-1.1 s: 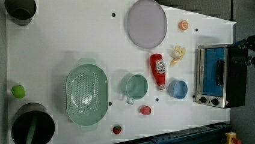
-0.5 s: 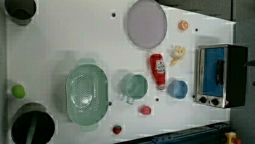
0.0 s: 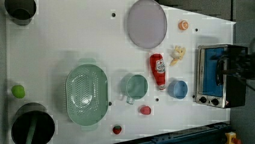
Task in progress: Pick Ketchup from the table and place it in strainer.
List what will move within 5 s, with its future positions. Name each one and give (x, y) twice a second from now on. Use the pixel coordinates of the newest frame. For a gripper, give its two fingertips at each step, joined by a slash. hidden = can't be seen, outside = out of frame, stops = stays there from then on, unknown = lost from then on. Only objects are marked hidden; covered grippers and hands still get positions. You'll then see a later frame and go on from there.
red ketchup bottle: (158, 70) (158, 70) (158, 70) (158, 70) (156, 73) (156, 72) (163, 70) (185, 68) (182, 74) (142, 89) (103, 96)
black two-finger gripper: (211, 58)/(221, 72) (178, 64)/(191, 69) (166, 62)/(180, 62) (155, 70)/(168, 69) (148, 75)/(161, 74) (149, 74)/(160, 73) (156, 72)/(167, 72) (176, 70)/(188, 71) (171, 77)/(184, 78) (131, 91)/(144, 93) (97, 96)/(112, 98)

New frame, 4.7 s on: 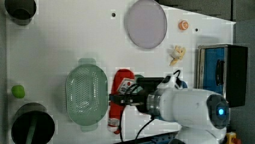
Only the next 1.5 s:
red ketchup bottle: (120, 97) (90, 95) (84, 94) (86, 93)
black two-finger gripper: (109, 97)/(122, 99) (88, 95)/(104, 96) (103, 89)/(120, 90) (124, 82)/(140, 85)

